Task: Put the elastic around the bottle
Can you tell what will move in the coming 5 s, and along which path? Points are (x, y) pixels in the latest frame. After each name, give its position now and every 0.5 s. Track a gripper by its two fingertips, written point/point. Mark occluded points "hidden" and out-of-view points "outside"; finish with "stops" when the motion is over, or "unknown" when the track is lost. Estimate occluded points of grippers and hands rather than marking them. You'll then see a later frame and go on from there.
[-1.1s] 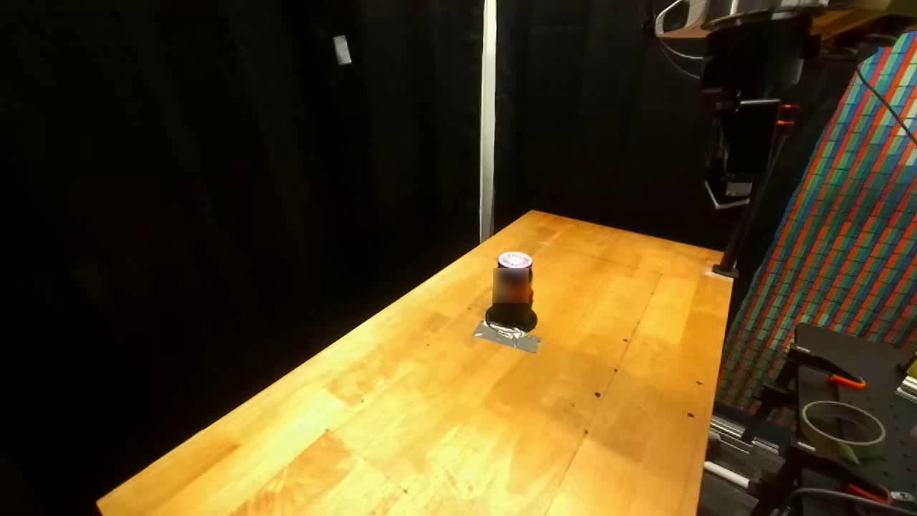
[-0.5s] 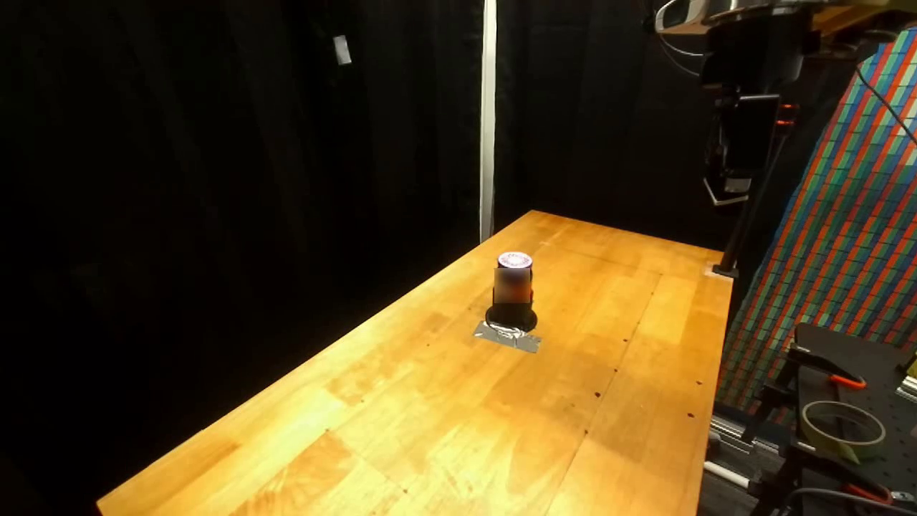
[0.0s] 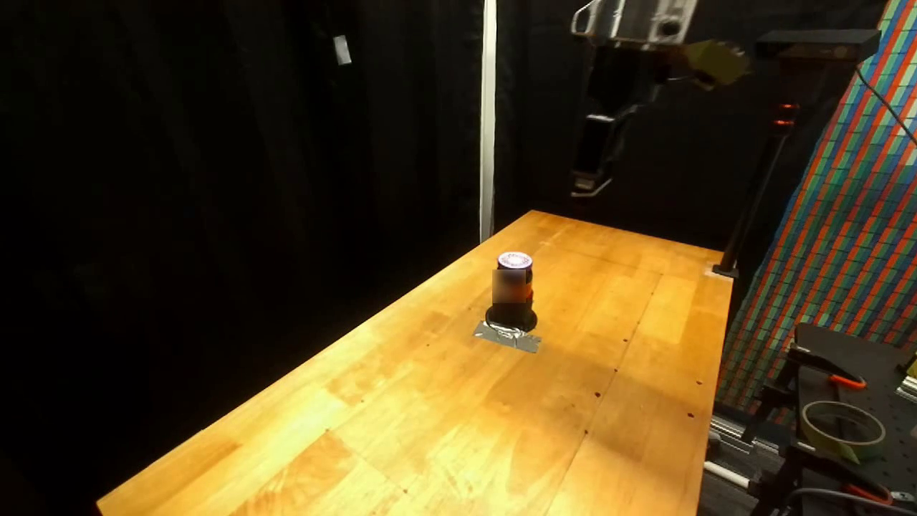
thin rubber band: (590, 189) (550, 221) (515, 250) (505, 255) (501, 256) (509, 261) (520, 268) (527, 276) (529, 277) (519, 286) (517, 287)
gripper: (596, 184)/(579, 204) (538, 215)/(513, 235) (530, 239)/(504, 259) (520, 255)/(493, 274) (514, 254)/(486, 271) (521, 264)/(492, 277) (540, 269)/(513, 283) (554, 283)/(527, 296) (558, 279)/(531, 292) (544, 288)/(517, 301) (533, 292)/(506, 308)

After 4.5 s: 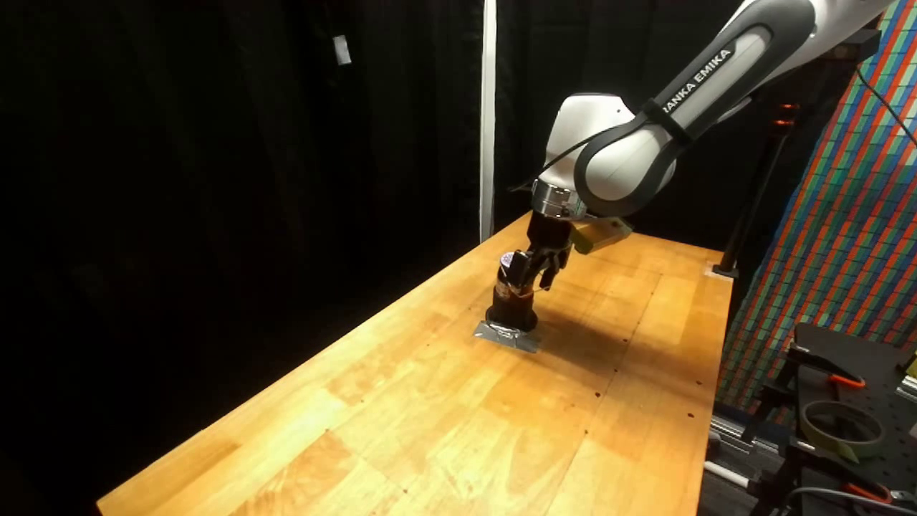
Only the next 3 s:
gripper: (543, 289)/(516, 302) (533, 292)/(506, 308) (537, 288)/(508, 307) (546, 291)/(518, 310) (562, 295)/(538, 311) (552, 296)/(544, 300) (551, 274)/(549, 275)

